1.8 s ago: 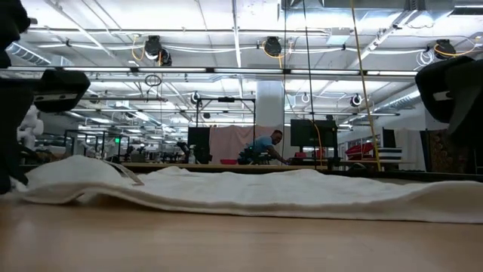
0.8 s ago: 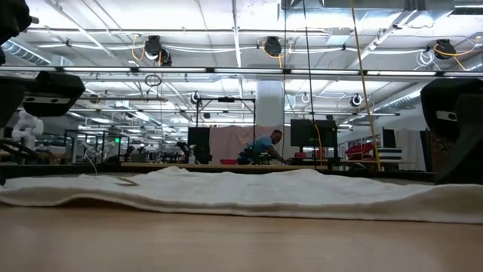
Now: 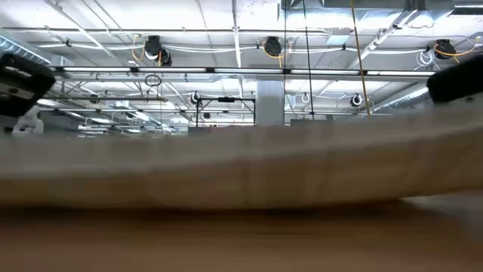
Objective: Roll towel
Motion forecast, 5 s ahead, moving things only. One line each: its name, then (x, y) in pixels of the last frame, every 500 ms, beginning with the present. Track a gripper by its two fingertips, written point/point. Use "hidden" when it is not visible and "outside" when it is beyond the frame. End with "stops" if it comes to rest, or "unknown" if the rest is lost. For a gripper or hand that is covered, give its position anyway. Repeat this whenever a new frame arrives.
cream plaid towel: (245, 168) (241, 121) (243, 153) (241, 153) (245, 102) (241, 138) (241, 157) (243, 164) (247, 159) stops
robot's left gripper: outside outside (80, 100)/(79, 100) (87, 69)/(86, 69) outside (105, 56)/(105, 56) (128, 121)/(128, 121) (132, 90)/(131, 89) (139, 114)/(139, 114) (148, 106)/(148, 106) (151, 103)/(151, 103)
robot's right gripper: outside outside (386, 96)/(386, 96) (389, 100)/(389, 100) outside (380, 71)/(380, 71) (343, 134)/(343, 134) (361, 131)/(361, 131) (344, 121)/(344, 121) (335, 112)/(335, 112) (330, 107)/(330, 107)

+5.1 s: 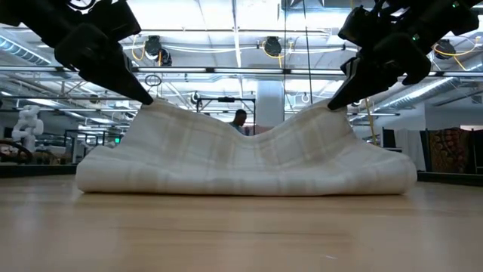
cream plaid towel: (246, 159) (244, 153) (248, 127) (251, 100) (255, 104) (255, 127) (261, 134) (267, 141) (272, 162) (288, 168) (287, 170)
robot's left gripper: (151, 103)/(151, 103) (151, 84)/(151, 84) (143, 12)/(142, 12) outside outside (115, 56)/(115, 55) outside (145, 57)/(145, 57) (154, 109)/(154, 109) (167, 129)/(168, 129) (173, 129)/(174, 128)
robot's right gripper: (330, 107)/(330, 107) (339, 105)/(339, 105) (359, 41)/(359, 41) outside outside (393, 64)/(393, 64) outside (378, 75)/(378, 75) (377, 123)/(377, 123) (366, 125)/(366, 125) (361, 134)/(363, 134)

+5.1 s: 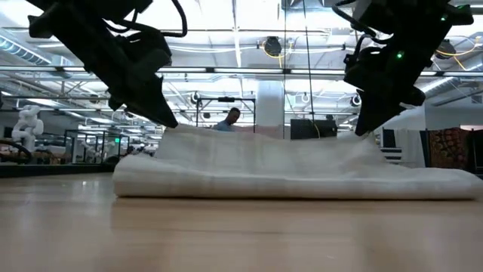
cream plaid towel: (287, 170) (293, 180) (294, 182) (294, 182) (295, 182) (296, 181) (297, 180) (298, 180) (300, 181) (286, 181) (273, 181)
robot's left gripper: (174, 127)/(175, 126) (170, 121)/(179, 113) (147, 115)/(156, 109) (162, 144)/(176, 135) (175, 166)/(192, 156) (162, 168)/(179, 158) (178, 166)/(187, 161) (181, 167)/(182, 166) (198, 147)/(199, 146) (180, 180)/(181, 180) (178, 134)/(178, 133)
robot's right gripper: (360, 134)/(363, 134) (351, 118)/(359, 123) (353, 120)/(363, 126) (352, 162)/(367, 168) (357, 173)/(358, 173) (353, 159)/(353, 159) (338, 157)/(338, 157) (333, 155)/(335, 155) (341, 146)/(350, 151) (349, 150)/(352, 152) (359, 170)/(359, 170)

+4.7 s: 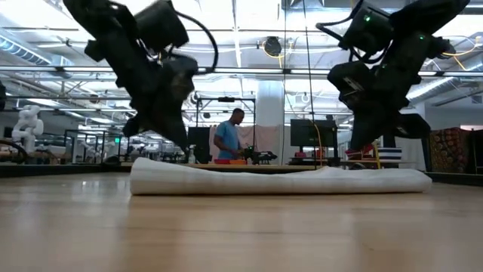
cream plaid towel: (278, 181) (269, 182) (259, 182) (251, 183) (255, 183) (276, 185) (298, 187) (299, 187) (297, 187) (289, 187) (281, 187)
robot's left gripper: (184, 149)/(185, 148) (173, 136)/(173, 135) (141, 191)/(140, 191) (162, 132)/(162, 131) (160, 179)/(160, 178) (170, 191)/(170, 191) (201, 173)/(202, 173) (202, 131)/(203, 129) (200, 148)/(200, 148) (199, 185)/(199, 185) (197, 126)/(197, 126)
robot's right gripper: (355, 150)/(356, 150) (360, 186)/(360, 186) (347, 168)/(347, 168) (331, 137)/(331, 137) (344, 170)/(344, 170) (370, 185)/(370, 185) (336, 183)/(336, 183) (346, 125)/(346, 125) (347, 148)/(347, 148) (351, 191)/(351, 191) (320, 151)/(319, 152)

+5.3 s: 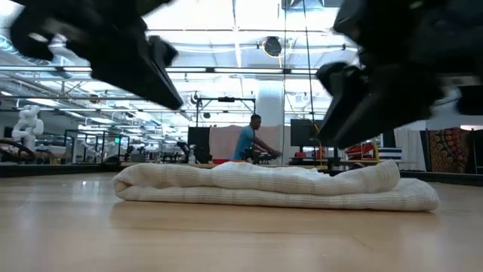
cream plaid towel: (276, 187) (276, 187) (276, 187) (276, 187) (276, 187) (276, 187) (277, 187) (280, 187) (285, 187) (281, 185) (269, 165)
robot's left gripper: (181, 109)/(179, 109) (141, 77)/(111, 78) (129, 96)/(70, 121) (138, 111)/(81, 140) (135, 139)/(68, 178) (150, 145)/(91, 183) (162, 169)/(108, 208) (159, 183)/(133, 201) (150, 193)/(145, 196) (150, 193)/(145, 197) (146, 185)/(140, 189)
robot's right gripper: (336, 142)/(321, 137) outside/(402, 113) (464, 146)/(395, 118) (455, 161)/(383, 132) (452, 170)/(382, 142) (421, 195)/(363, 161) (427, 197)/(367, 167) (420, 189)/(369, 165) (428, 197)/(364, 154) (410, 207)/(368, 183) (401, 194)/(398, 193)

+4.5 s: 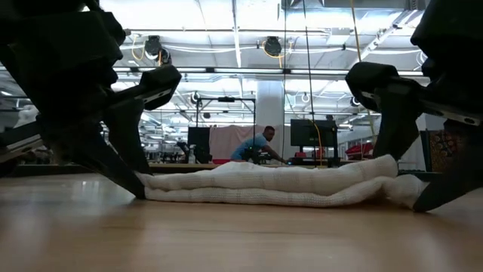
cream plaid towel: (281, 185) (269, 165) (258, 146) (256, 132) (292, 144) (297, 175) (300, 190) (299, 190) (287, 194) (265, 200) (269, 201)
robot's left gripper: (150, 193)/(145, 197) (146, 185)/(140, 189) (80, 110)/(69, 108) (71, 78)/(61, 72) (126, 111)/(120, 110) (117, 170)/(110, 170) (123, 171)/(118, 171) (126, 171)/(121, 171) (128, 164)/(122, 164) (88, 119)/outside (115, 167)/(39, 216)
robot's right gripper: (410, 207)/(368, 183) (401, 194)/(398, 193) (422, 145)/(421, 145) (446, 83)/(445, 84) (444, 108)/(443, 109) outside/(477, 168) outside/(454, 132) outside/(414, 183) (449, 211)/(444, 208) (448, 210)/(446, 210) (445, 210)/(444, 209)

